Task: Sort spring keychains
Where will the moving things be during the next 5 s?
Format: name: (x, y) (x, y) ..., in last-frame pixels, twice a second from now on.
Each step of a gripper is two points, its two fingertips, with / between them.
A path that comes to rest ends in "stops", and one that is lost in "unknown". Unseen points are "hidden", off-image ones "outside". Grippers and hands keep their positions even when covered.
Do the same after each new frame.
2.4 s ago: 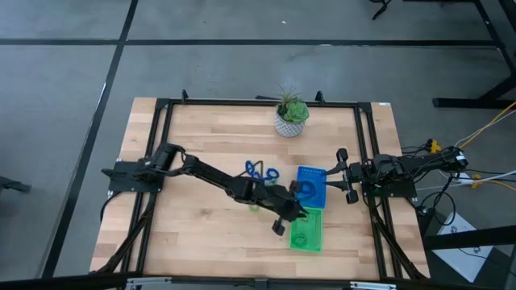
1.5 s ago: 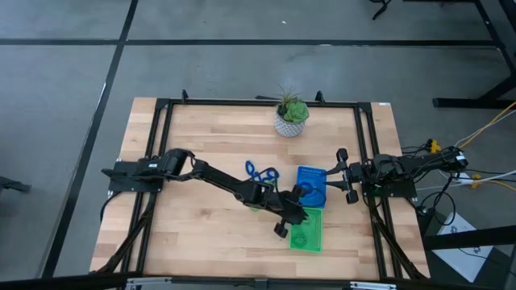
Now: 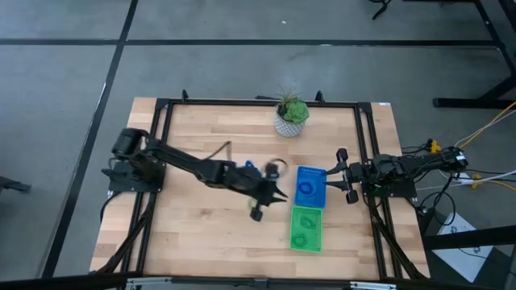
left gripper: (286, 201)/(288, 197) (268, 175)/(268, 171) (267, 176)/(268, 172) (263, 180)/(264, 176) (253, 176)/(255, 171) (245, 174)/(248, 168) (246, 176)/(250, 171) (247, 176)/(251, 170) (247, 173)/(251, 168) (248, 172)/(252, 167) (249, 174)/(251, 172)

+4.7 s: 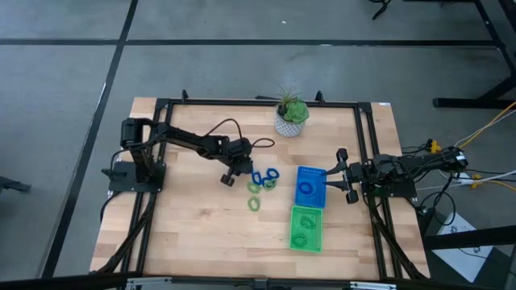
blue spring ring: (249, 168) (250, 171) (259, 174) (271, 178) (278, 188) (292, 189) (300, 193) (304, 192) (308, 189) stops
left gripper: (248, 172)/(251, 170) (249, 175)/(251, 173) (258, 178)/(260, 176) (271, 182)/(272, 179) (277, 191)/(278, 189) (292, 193)/(292, 190) (299, 198)/(300, 196) (303, 196)/(303, 194) (306, 192)/(307, 190) (309, 189)/(310, 186) (309, 190)/(310, 187)

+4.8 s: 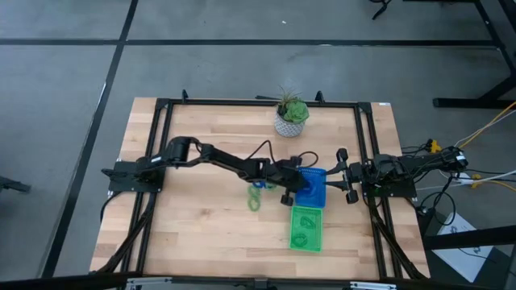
left gripper: (309, 189)/(310, 187) (310, 192)/(311, 186) (302, 196)/(304, 190) (289, 192)/(291, 186) (264, 183)/(267, 179) (253, 184)/(256, 179) (251, 191)/(255, 185) (249, 198)/(253, 191) (247, 196)/(250, 191) (245, 195)/(247, 192) (250, 189)/(251, 186)

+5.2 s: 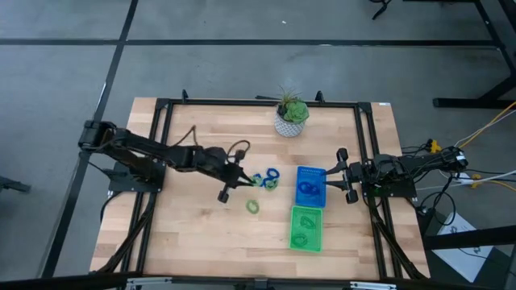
green spring ring: (256, 181) (252, 207) (263, 209) (279, 216) (285, 215) (292, 217) (300, 220) (303, 223) (302, 225) stops
left gripper: (253, 185)/(254, 183) (248, 212)/(250, 209) (259, 214)/(260, 212) (276, 221)/(277, 218) (282, 220)/(284, 217) (289, 221)/(291, 218) (298, 223)/(299, 220) (301, 224)/(303, 221) (298, 223)/(301, 218) (296, 222)/(300, 216) (291, 212)/(294, 205)

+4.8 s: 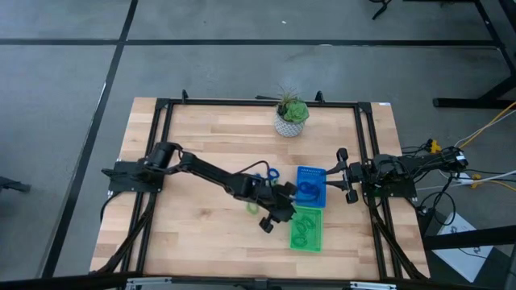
left gripper: (293, 219)/(297, 212) (288, 202)/(291, 195) (277, 184)/(280, 178) (275, 184)/(277, 177) stops

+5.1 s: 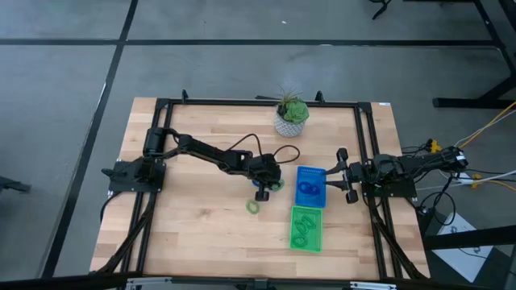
green spring ring: (277, 184) (277, 184) (277, 184) (277, 183) (279, 182) (282, 184) (286, 190) (294, 206) (302, 222) (307, 229) (308, 227)
left gripper: (273, 184)/(275, 179) (273, 185)/(275, 179) (273, 185)/(275, 179) (274, 183)/(276, 178) (277, 182)/(278, 179) (282, 184)/(284, 181) (288, 189)/(290, 187) (296, 206)/(297, 203) (303, 222)/(304, 220) (308, 229)/(309, 227) (308, 226)/(311, 221)

